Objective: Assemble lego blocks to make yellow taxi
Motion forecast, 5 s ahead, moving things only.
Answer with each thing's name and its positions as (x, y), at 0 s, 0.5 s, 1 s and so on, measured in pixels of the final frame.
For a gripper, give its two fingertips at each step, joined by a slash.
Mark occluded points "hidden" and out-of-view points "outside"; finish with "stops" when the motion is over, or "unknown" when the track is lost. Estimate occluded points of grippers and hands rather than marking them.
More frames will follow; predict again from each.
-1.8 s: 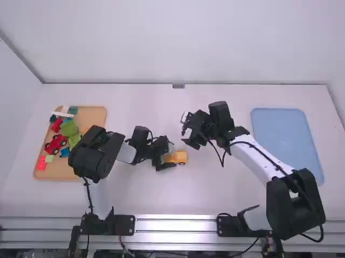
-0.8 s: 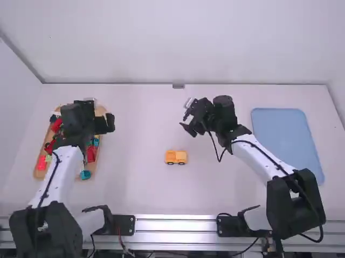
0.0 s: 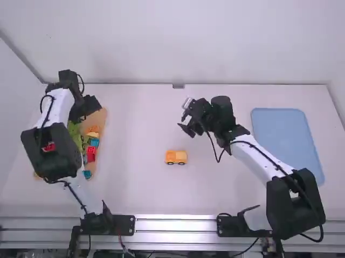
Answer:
small yellow lego block: (93, 135) (93, 135) hidden hidden hidden (90, 125) hidden hidden hidden (172, 116) (173, 110)
robot's left gripper: (82, 120)/(98, 110) (89, 131)/(97, 125) (93, 137)/(98, 132) (95, 139)/(99, 134) (91, 137)/(94, 134) (90, 116)/(93, 114) (150, 114)/(154, 116) (163, 123)/(166, 126) (166, 124)/(169, 127) (170, 122)/(173, 126) (170, 115)/(174, 118)
robot's right gripper: (178, 123)/(190, 104) (178, 123)/(190, 103) (178, 123)/(190, 104) (178, 123)/(191, 104) (179, 125)/(191, 106) (177, 121)/(192, 105) (184, 106)/(196, 97) (175, 119)/(180, 115) (171, 123)/(175, 119) (167, 122)/(172, 118) (165, 114)/(171, 108)

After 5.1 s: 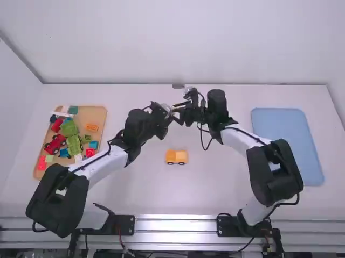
small yellow lego block: (173, 109) (172, 109) (177, 105) (161, 118) hidden hidden hidden (154, 157) stops
robot's left gripper: (170, 114)/(174, 117) (168, 111)/(173, 115) (156, 115)/(174, 126) (116, 115)/(142, 120) (86, 140)/(115, 139) (85, 141)/(114, 139) (85, 141)/(114, 139) (85, 141)/(114, 140) (87, 142)/(116, 141) (110, 131)/(136, 140) (138, 115)/(151, 136)
robot's right gripper: (166, 113)/(171, 108) (166, 110)/(169, 107) (172, 105)/(175, 103) (158, 117)/(162, 112) (147, 144)/(148, 139) (150, 157)/(150, 152) (149, 158)/(149, 152) (149, 164)/(148, 145) (146, 149)/(150, 130) (161, 125)/(172, 105) (182, 135)/(196, 117)

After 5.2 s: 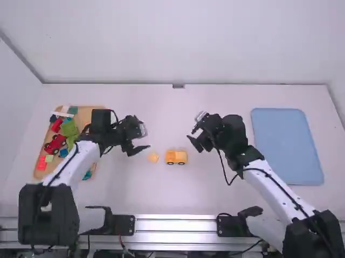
small yellow lego block: (154, 157) (154, 157) (154, 157) (154, 157) (155, 157) (163, 155) (172, 154) stops
robot's left gripper: (143, 123)/(149, 145) (153, 141)/(153, 162) (155, 146)/(154, 165) (154, 153)/(154, 164) (155, 157)/(155, 162) (160, 150)/(160, 156) (170, 149)/(170, 156) (170, 150)/(170, 157) (170, 152)/(170, 158) (171, 149)/(170, 163) (169, 148)/(169, 151)
robot's right gripper: (187, 136)/(203, 118) (190, 137)/(204, 119) (189, 138)/(203, 120) (188, 139)/(202, 120) (188, 140)/(202, 122) (184, 159)/(189, 138) (179, 166)/(180, 145) (178, 168)/(179, 149) (177, 161)/(177, 152) stops

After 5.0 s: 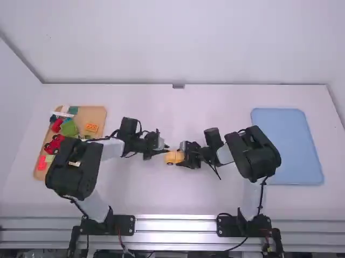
robot's left gripper: (169, 148)/(169, 151) (174, 156)/(174, 156) (175, 157)/(175, 157) (170, 134)/(172, 145) (139, 107)/(157, 120) (93, 108)/(117, 105) (76, 108)/(98, 99) (86, 119)/(102, 106) (89, 133)/(96, 123) (93, 131)/(96, 126) (92, 133)/(96, 126)
robot's right gripper: (177, 163)/(177, 152) (177, 163)/(177, 152) (177, 163)/(177, 152) (177, 163)/(177, 152) (180, 164)/(184, 145) (189, 149)/(197, 128) (187, 146)/(196, 124) stops

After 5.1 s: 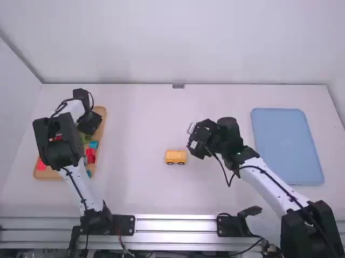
orange-yellow rectangular lego block: hidden hidden hidden (143, 108) (164, 122) (165, 118) (166, 114) (168, 111) (168, 112) (175, 107) (185, 114)
robot's left gripper: (92, 134)/(97, 126) (92, 131)/(96, 126) (92, 108)/(97, 104) (149, 113)/(153, 115) (159, 123)/(162, 128) (159, 118)/(162, 122) (163, 112)/(165, 117) (163, 113)/(165, 117) (162, 110)/(166, 120) (155, 109)/(166, 119) (151, 111)/(164, 120)
robot's right gripper: (187, 146)/(196, 124) (187, 145)/(196, 124) (181, 129)/(195, 110) (179, 114)/(184, 100) (172, 122)/(168, 109) (171, 121)/(166, 106) (169, 121)/(163, 107) (169, 117)/(166, 108) (169, 114)/(167, 109) (177, 102)/(177, 98) (182, 113)/(186, 111)

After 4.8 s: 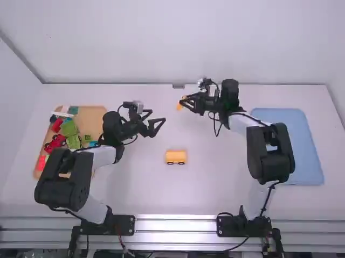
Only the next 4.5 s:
orange-yellow rectangular lego block: (182, 103) (195, 128) hidden hidden hidden (201, 157) stops
robot's left gripper: (152, 111)/(164, 119) (151, 113)/(165, 123) (152, 112)/(165, 122) (152, 112)/(165, 122) (151, 112)/(165, 121) (158, 117)/(168, 132) (172, 143)/(173, 165) stops
robot's right gripper: (180, 102)/(182, 100) (188, 124)/(192, 121) (201, 150)/(202, 144) (200, 158)/(201, 152) (198, 166)/(200, 146) (200, 153)/(202, 131) (203, 160)/(207, 139) (200, 165)/(202, 145) (202, 162)/(203, 149) (199, 160)/(199, 152)

